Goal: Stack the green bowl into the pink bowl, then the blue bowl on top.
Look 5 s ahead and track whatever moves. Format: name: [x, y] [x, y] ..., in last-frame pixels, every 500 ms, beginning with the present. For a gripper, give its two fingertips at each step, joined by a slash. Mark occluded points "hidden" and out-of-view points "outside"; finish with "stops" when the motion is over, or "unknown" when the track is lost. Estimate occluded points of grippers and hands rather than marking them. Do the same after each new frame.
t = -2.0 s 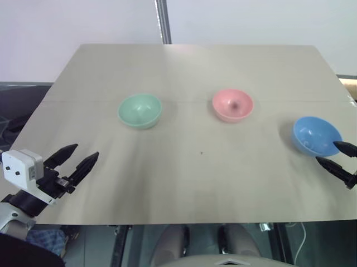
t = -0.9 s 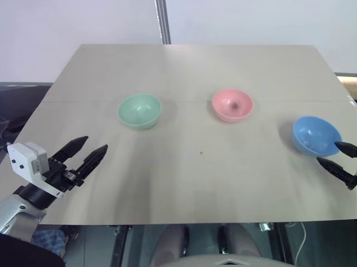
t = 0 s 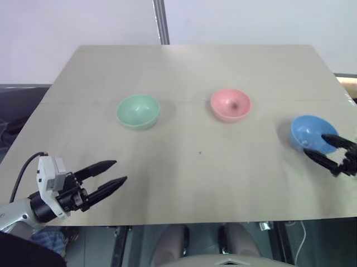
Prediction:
pink bowl: [233, 105] [233, 105] [231, 104] [230, 103] [221, 105] [207, 118] [202, 130] [200, 140] [202, 144] [203, 146] [204, 146]
left gripper: [117, 161]/[127, 177] [119, 158]/[128, 174] [118, 155]/[127, 172] [117, 154]/[126, 170] [117, 154]/[126, 170] [121, 151]/[130, 166] [123, 148]/[130, 164] [122, 148]/[129, 164] [122, 149]/[128, 165] [122, 150]/[128, 166] [113, 143]/[122, 157]
right gripper: [321, 135]/[303, 149] [245, 107]/[232, 129] [230, 110]/[221, 126] [224, 113]/[218, 121] [215, 119]/[212, 125] [203, 135]/[200, 141] [198, 147]/[196, 153] [195, 156]/[192, 163] [197, 155]/[192, 171] [199, 153]/[192, 176] [224, 141]/[218, 165]

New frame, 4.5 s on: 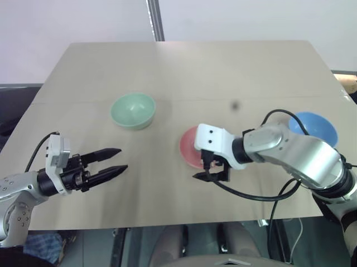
green bowl: [133, 111] [135, 111] [136, 110] [138, 110] [138, 107] [137, 106] [155, 103] [172, 100] [190, 100] [213, 116] [212, 135]
left gripper: [122, 150]/[128, 166] [113, 143]/[122, 157] [104, 135]/[116, 148] [95, 127]/[110, 139] [116, 116]/[125, 131] [136, 110]/[139, 127] [149, 113]/[151, 125] [163, 115]/[163, 123] [177, 120]/[175, 123] [194, 133]/[191, 136] [198, 138]/[190, 146]
right gripper: [199, 153]/[192, 176] [224, 141]/[218, 165] [250, 128]/[244, 154] [270, 118]/[265, 144] [269, 117]/[263, 143] stops

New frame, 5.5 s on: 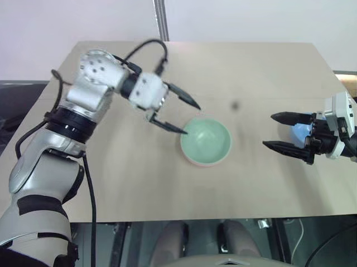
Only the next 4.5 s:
blue bowl: [315, 133] [311, 132] [316, 130] [321, 128] [324, 127] [326, 128] [275, 102] [251, 116] [226, 130] [207, 141]
left gripper: [201, 109]/[188, 133] [139, 93]/[141, 111] [122, 103]/[123, 119] [113, 106]/[113, 123] [105, 107]/[104, 126] [104, 106]/[104, 125] [106, 105]/[105, 123] [108, 106]/[108, 123] [110, 107]/[111, 124] [112, 111]/[114, 127]
right gripper: [271, 116]/[262, 142] [281, 121]/[273, 146] [293, 122]/[282, 143] [305, 121]/[290, 139] [312, 126]/[295, 141] [311, 137]/[306, 142] [274, 116]/[262, 123] [265, 116]/[255, 129] [256, 115]/[249, 134] [273, 112]/[268, 132]

